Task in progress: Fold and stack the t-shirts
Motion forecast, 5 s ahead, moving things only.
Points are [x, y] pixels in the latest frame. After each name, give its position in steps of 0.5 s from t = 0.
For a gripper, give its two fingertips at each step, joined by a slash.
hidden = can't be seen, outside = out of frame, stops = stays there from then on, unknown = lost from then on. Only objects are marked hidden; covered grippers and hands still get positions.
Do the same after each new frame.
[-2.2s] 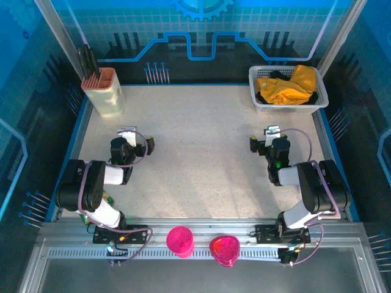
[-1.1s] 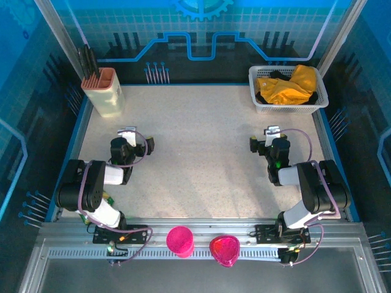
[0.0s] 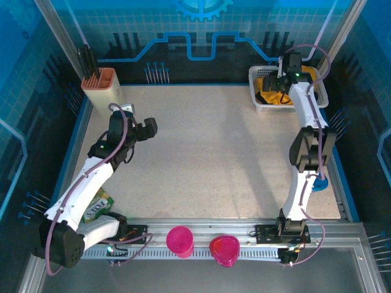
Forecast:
yellow t-shirt: [287, 87] [287, 87] [287, 87] [276, 82] [245, 96] [210, 130] [209, 150] [224, 152] [224, 152] [224, 151] [222, 148]
robot's left gripper: [125, 124]/[148, 120] [134, 135]/[157, 133] [125, 140]/[148, 139] [127, 140]/[148, 138] [129, 137]/[151, 135] [139, 140]/[159, 139] [141, 143]/[161, 143] [160, 152]/[180, 154] [183, 156]/[201, 160] [200, 145]/[203, 145] [195, 140]/[195, 140]
robot's right gripper: [272, 84]/[293, 86] [271, 95]/[285, 98] [280, 93]/[280, 93] [294, 46]/[295, 46] [248, 60]/[249, 60] [200, 100]/[201, 100] [218, 109]/[219, 109] [266, 150]/[278, 157] [243, 147]/[260, 152] [220, 160]/[232, 163] [229, 160]/[229, 160]

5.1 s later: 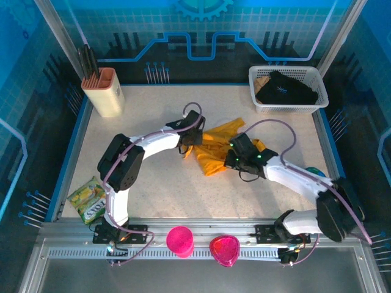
yellow t-shirt: [222, 147] [234, 139] [235, 145] [235, 146] [234, 146] [233, 146] stops
robot's left gripper: [193, 135]/[193, 135] [201, 85]/[202, 85] [198, 82]/[218, 88] [193, 121]/[212, 130] [204, 131]/[221, 137] [212, 138]/[212, 138] [205, 93]/[206, 93] [196, 110]/[212, 120] [187, 113]/[207, 123] [189, 146]/[206, 152] [200, 145]/[210, 148]
robot's right gripper: [233, 158]/[234, 158] [269, 170]/[269, 170] [279, 173]/[279, 174] [265, 164]/[282, 172] [245, 178]/[259, 184] [247, 179]/[247, 179] [234, 163]/[235, 163] [257, 167]/[258, 168] [258, 152]/[262, 153] [238, 137]/[253, 139] [230, 114]/[241, 114]

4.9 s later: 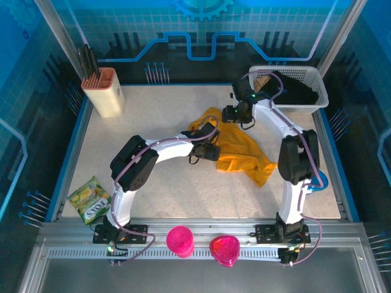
yellow t-shirt: [232, 147] [229, 148] [215, 148] [211, 135] [208, 128] [206, 128] [206, 128] [206, 128] [206, 128] [205, 130] [205, 138]
robot's left gripper: [199, 147]/[214, 151] [197, 143]/[197, 143] [174, 123]/[174, 123] [171, 100]/[171, 100] [150, 107]/[170, 113] [139, 144]/[157, 144] [147, 152]/[161, 149] [154, 149]/[157, 148] [155, 148]/[155, 148] [151, 138]/[152, 138] [138, 144]/[138, 144]
robot's right gripper: [229, 117]/[241, 118] [232, 123]/[233, 123] [252, 126]/[253, 126] [256, 112]/[257, 112] [235, 104]/[250, 105] [233, 143]/[245, 144] [225, 160]/[236, 162] [224, 162]/[235, 163] [221, 164]/[230, 165] [242, 163]/[242, 163] [274, 166]/[274, 166]

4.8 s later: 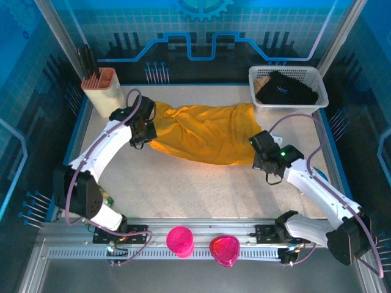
yellow t-shirt: [206, 132] [203, 148] [203, 152] [203, 151] [202, 150] [201, 150] [201, 150] [201, 150] [201, 151] [206, 158] [206, 159]
robot's left gripper: [143, 136]/[144, 136] [132, 157]/[133, 157] [133, 165]/[133, 165] [137, 166]/[138, 166] [140, 169]/[141, 169] stops
robot's right gripper: [270, 159]/[270, 159] [277, 181]/[277, 182] [261, 183]/[262, 184] [261, 177]/[262, 178] [269, 173]/[270, 174] [254, 150]/[262, 151] [249, 164]/[261, 166] [244, 172]/[251, 174] [248, 171]/[248, 171] [245, 189]/[247, 190] [241, 194]/[242, 195]

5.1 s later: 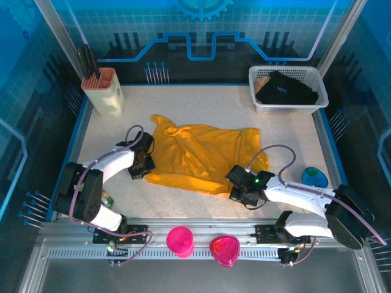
yellow t-shirt: [206, 159] [206, 159] [206, 160] [206, 161] [206, 161] [205, 161] [205, 161] [205, 161] [205, 161] [199, 156] [198, 157]
robot's left gripper: [143, 169]/[143, 169] [144, 169]/[144, 169] [144, 170]/[144, 170] [145, 169]/[145, 169] [144, 167]/[144, 167] [130, 157]/[147, 152] [146, 125]/[159, 121] [150, 117]/[160, 113] [158, 112]/[158, 112] [138, 77]/[148, 73] [144, 107]/[160, 105]
robot's right gripper: [240, 194]/[241, 194] [239, 195]/[239, 195] [235, 199]/[236, 199] [234, 203]/[235, 204] [238, 158]/[249, 165] [231, 146]/[239, 148] [234, 148]/[239, 149] [235, 154]/[240, 155] stops

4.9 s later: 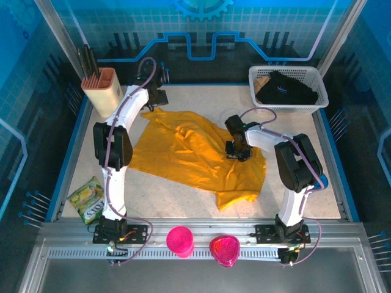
robot's left gripper: [141, 102]/[158, 99] [148, 152]/[159, 152] [150, 158]/[161, 156] [141, 169]/[153, 166] [145, 168]/[156, 165] stops
robot's right gripper: [234, 156]/[239, 157] [248, 137]/[259, 140] [256, 134]/[267, 138] [255, 129]/[256, 129] [230, 128]/[231, 128] [211, 163]/[222, 164] [221, 156]/[229, 157] [222, 158]/[228, 158] [235, 175]/[240, 176] [224, 158]/[229, 159] [219, 157]/[225, 158]

